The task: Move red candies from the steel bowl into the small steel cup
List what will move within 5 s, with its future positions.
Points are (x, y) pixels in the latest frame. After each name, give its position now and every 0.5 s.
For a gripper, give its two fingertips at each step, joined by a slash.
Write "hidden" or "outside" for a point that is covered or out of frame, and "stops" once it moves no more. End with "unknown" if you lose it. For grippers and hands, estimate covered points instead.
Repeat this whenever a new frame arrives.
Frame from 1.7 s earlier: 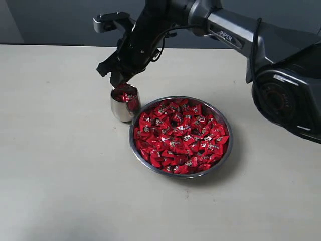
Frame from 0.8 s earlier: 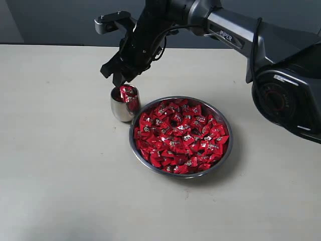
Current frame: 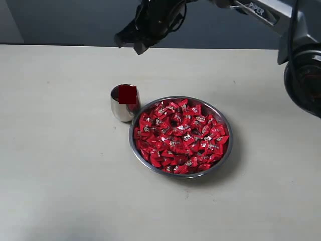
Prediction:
robot's right gripper: (135, 53)/(135, 53) (177, 61)/(177, 61) (181, 128)/(183, 125) (174, 124)/(174, 124) (176, 132)/(176, 132) (171, 136)/(177, 123) (172, 142)/(177, 132) (173, 145)/(179, 135) (176, 143)/(180, 136) (177, 140)/(180, 135) (175, 118)/(178, 112)

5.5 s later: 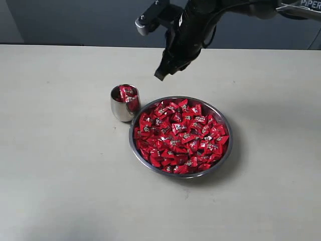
robot's right gripper: (167, 73)/(172, 67) (134, 63)/(139, 58) (115, 83)/(120, 78) (116, 95)/(121, 90) (113, 96)/(124, 85) (123, 77)/(129, 71) (135, 42)/(135, 42) (165, 24)/(165, 24) (190, 83)/(190, 83) (204, 91)/(204, 91) (190, 119)/(190, 119)

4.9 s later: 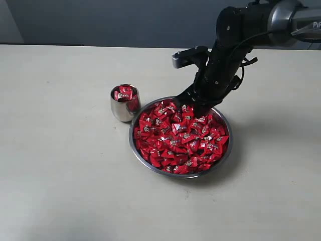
robot's right gripper: (197, 117)/(197, 117) (174, 115)/(174, 115) (176, 129)/(176, 129) (179, 124)/(179, 124) (178, 131)/(178, 131) (180, 125)/(180, 125) (181, 129)/(181, 129) (178, 132)/(177, 115) (175, 130)/(175, 112) (175, 136)/(176, 119) (175, 137)/(177, 119)

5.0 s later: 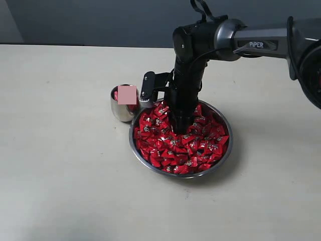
robot's right gripper: (175, 137)/(177, 119) (177, 140)/(179, 123) (179, 141)/(181, 124) (173, 127)/(176, 109) (178, 134)/(177, 116) (180, 138)/(178, 127) (180, 140)/(178, 126) (180, 143)/(178, 130) (179, 142)/(178, 132) (180, 140)/(179, 133) (177, 120)/(176, 113)

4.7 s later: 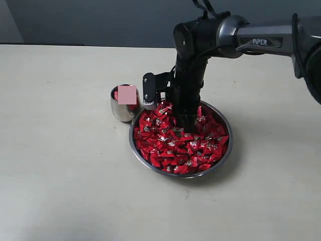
red wrapped candy: hidden hidden (139, 65) (128, 77) (129, 87) (127, 88) (127, 88) (125, 89) (122, 89) stops
robot's right gripper: (179, 131)/(178, 124) (172, 102)/(172, 95) (126, 67)/(129, 61) (115, 79)/(119, 74) (119, 90)/(123, 84) (115, 90)/(119, 84) (115, 90)/(119, 84) (113, 93)/(122, 82) (120, 88)/(128, 76) (122, 47)/(126, 41) (140, 0)/(140, 0)

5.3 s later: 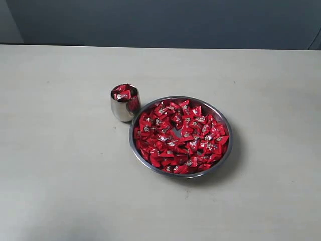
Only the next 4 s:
robot's right gripper: outside (218, 14)/(218, 14) (264, 52)/(264, 52) (281, 66)/(281, 66) outside outside outside outside outside

